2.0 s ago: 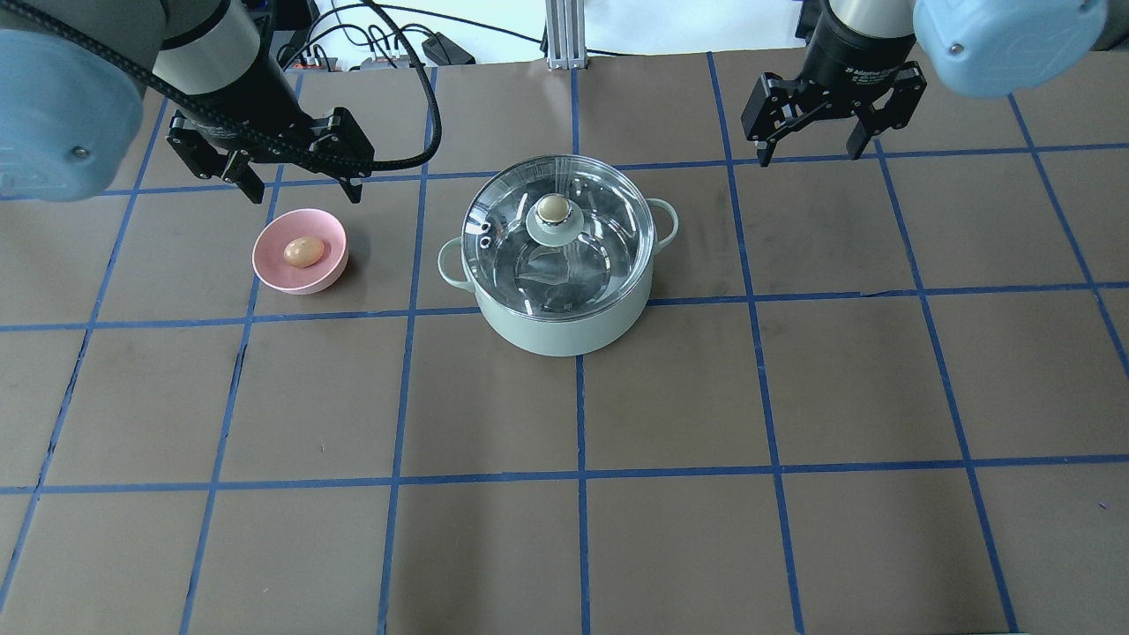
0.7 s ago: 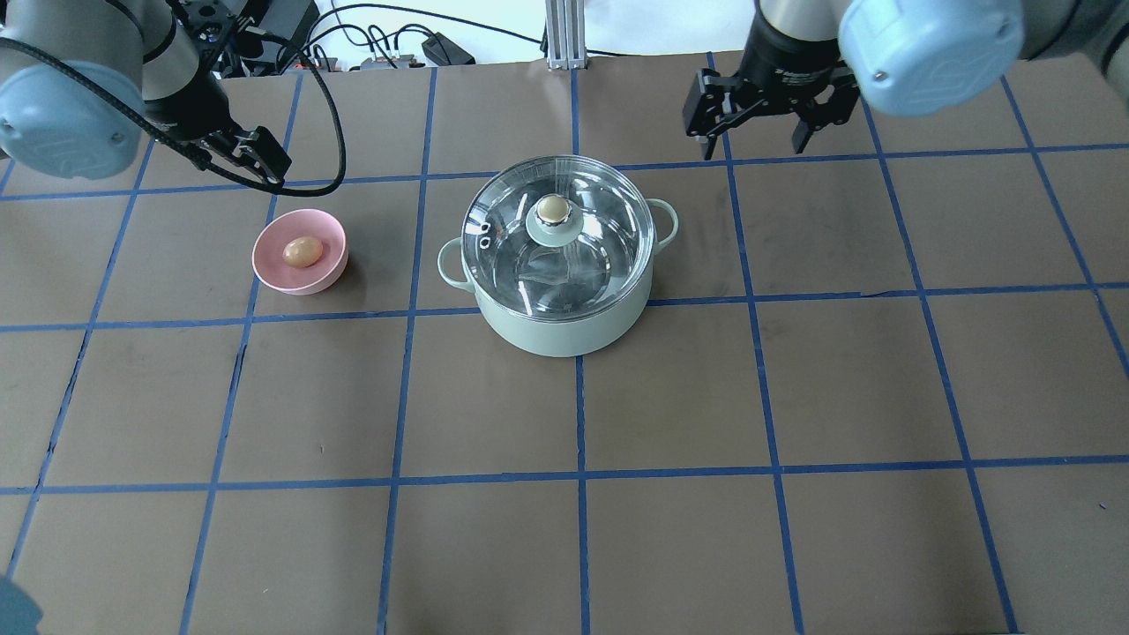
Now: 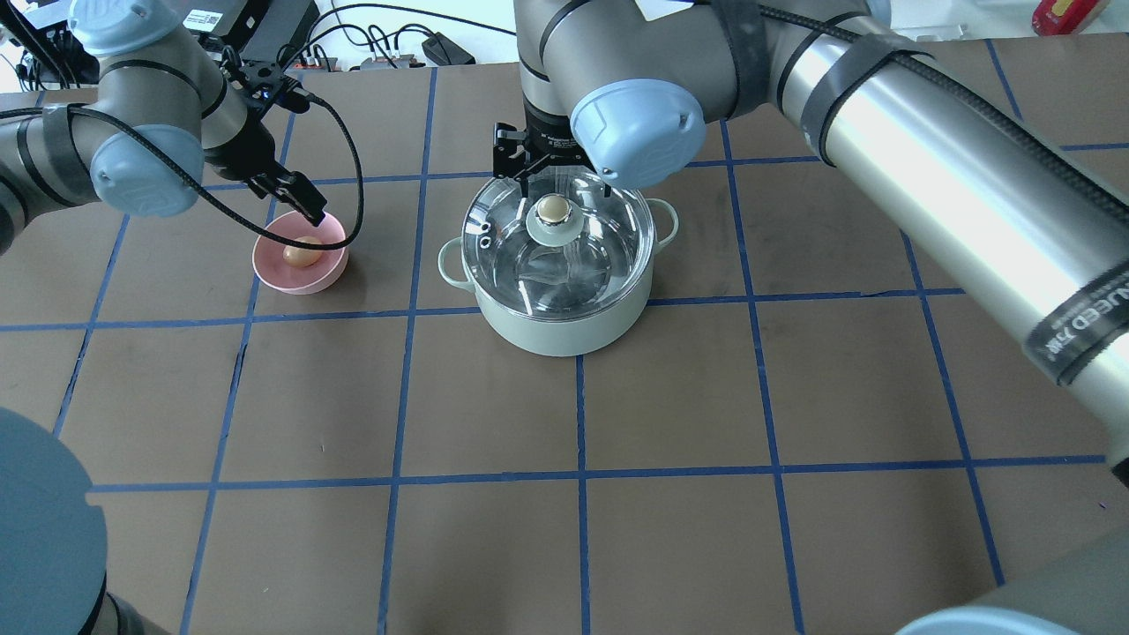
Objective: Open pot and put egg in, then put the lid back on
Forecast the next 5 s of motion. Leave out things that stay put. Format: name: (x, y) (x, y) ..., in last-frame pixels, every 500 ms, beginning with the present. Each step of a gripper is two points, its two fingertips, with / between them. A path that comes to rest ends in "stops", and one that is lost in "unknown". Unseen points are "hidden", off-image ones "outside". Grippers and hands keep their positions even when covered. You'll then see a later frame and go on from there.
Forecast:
glass pot lid: (558, 236) (558, 236) (558, 236) (614, 208) (688, 170) (749, 142) (779, 141) (811, 138) (831, 136) stops
brown egg: (303, 252) (303, 252) (302, 252) (303, 256) (306, 261) (307, 265) (303, 265) (305, 271) (299, 267) (291, 251) (269, 228)
robot's left gripper: (266, 200)/(315, 225) (271, 216)/(317, 241) (273, 228)/(318, 253) (282, 241)/(324, 265) (290, 245)/(326, 266) (291, 247)/(328, 268) (293, 250)/(330, 271) (297, 258)/(332, 278) (302, 260)/(324, 272) (291, 246)/(317, 256) (261, 212)/(293, 220)
robot's right gripper: (522, 194)/(596, 195) (513, 210)/(585, 211) (524, 218)/(576, 219) (534, 208)/(573, 207) (628, 144)/(670, 141) (740, 122)/(781, 115) (756, 127)/(796, 119) (785, 123)/(825, 115) (812, 122)/(851, 114) stops

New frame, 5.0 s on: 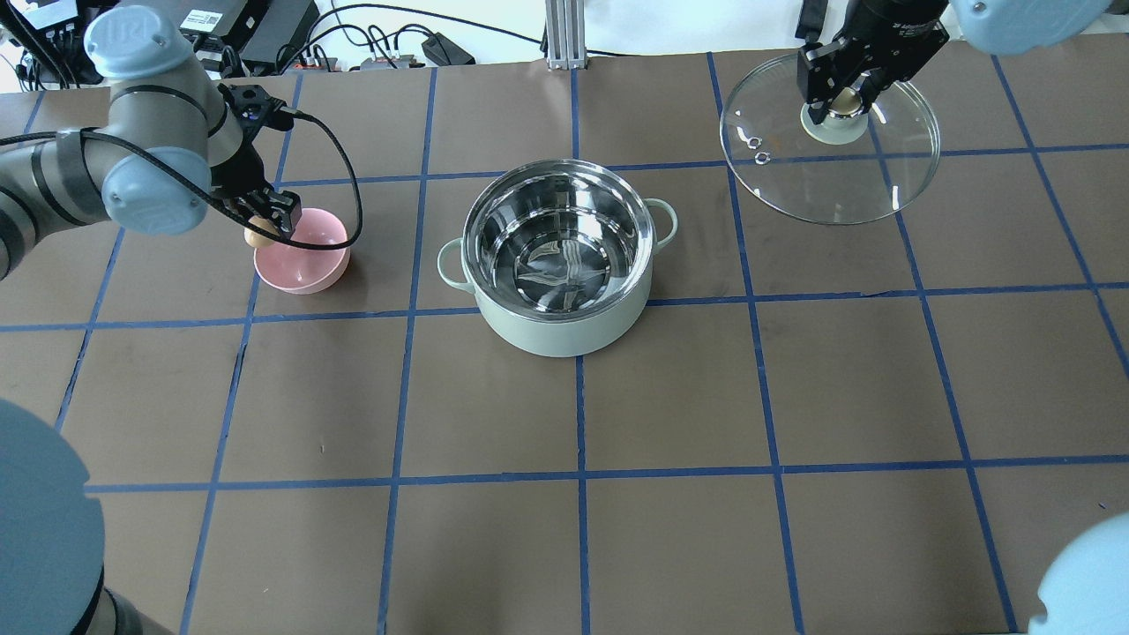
glass pot lid: (831, 138) (829, 145) (829, 146) (829, 148) (829, 151) (829, 153) (829, 154) (829, 155) (826, 155) (808, 155) (758, 158)
brown egg: (261, 231) (380, 182) (500, 193) (537, 220) (552, 238) (558, 246) (559, 250) (554, 247) stops
robot's left gripper: (258, 214)/(290, 223) (371, 178)/(408, 179) (485, 192)/(522, 185) (527, 222)/(561, 215) (536, 240)/(568, 234) (541, 249)/(572, 242) (546, 251)/(579, 245) (537, 249)/(589, 240) (516, 212)/(583, 202) (433, 163)/(508, 157) (286, 135)/(367, 134)
robot's right gripper: (811, 123)/(851, 114) (810, 129)/(850, 121) (810, 133)/(850, 124) (810, 133)/(850, 125) (810, 135)/(849, 127) (810, 137)/(850, 128) (810, 139)/(850, 131) (809, 141)/(849, 133) (807, 140)/(846, 132) (801, 138)/(841, 131) (742, 142)/(782, 138)

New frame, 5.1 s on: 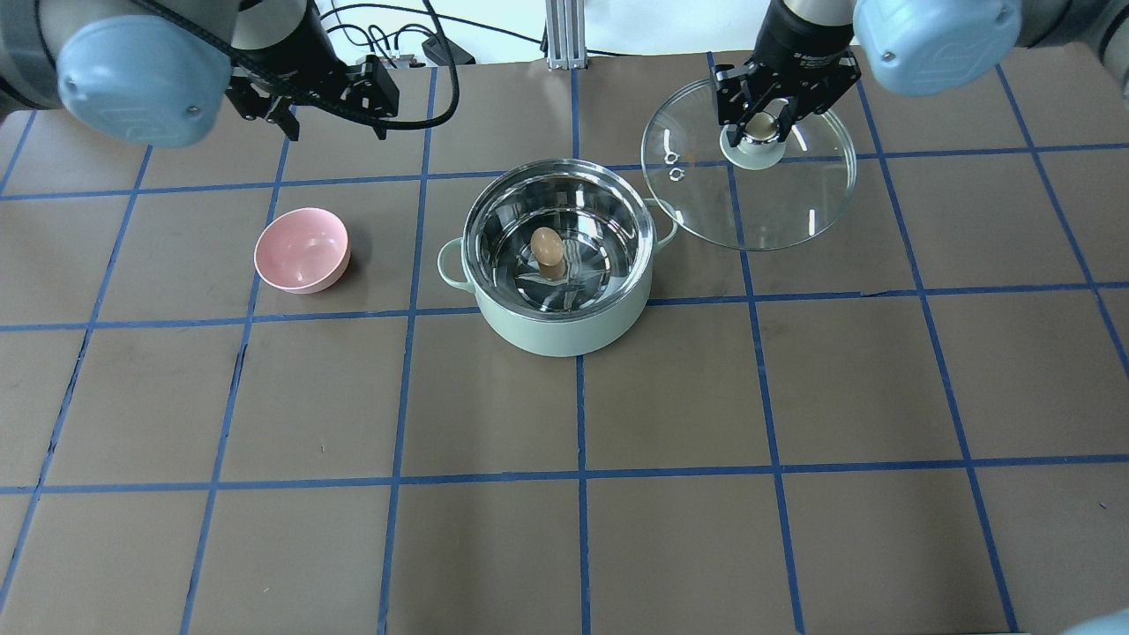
glass pot lid: (748, 159) (637, 192) (577, 222) (549, 236) (551, 238) (556, 238) stops
robot's left gripper: (267, 140)/(350, 139) (222, 174)/(317, 172) (241, 178)/(336, 177) (260, 182)/(352, 179) stops
robot's right gripper: (723, 145)/(764, 142) (598, 179)/(638, 179) (538, 208)/(577, 209) (521, 218)/(559, 218) (524, 219)/(563, 219) (528, 218)/(567, 217) (531, 219)/(569, 218) (531, 221)/(569, 220) (530, 222)/(568, 221) (535, 218)/(574, 217) (524, 204)/(596, 205)

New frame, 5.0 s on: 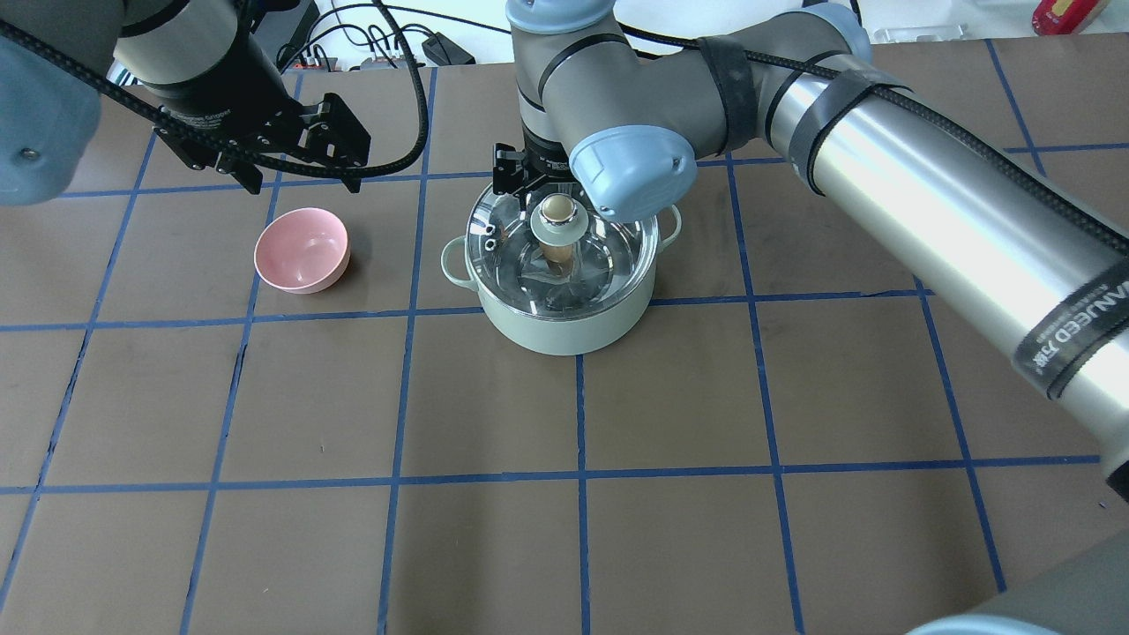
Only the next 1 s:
robot's right gripper: (523, 205)/(595, 205) (603, 174)/(680, 175) (751, 139)/(836, 135)

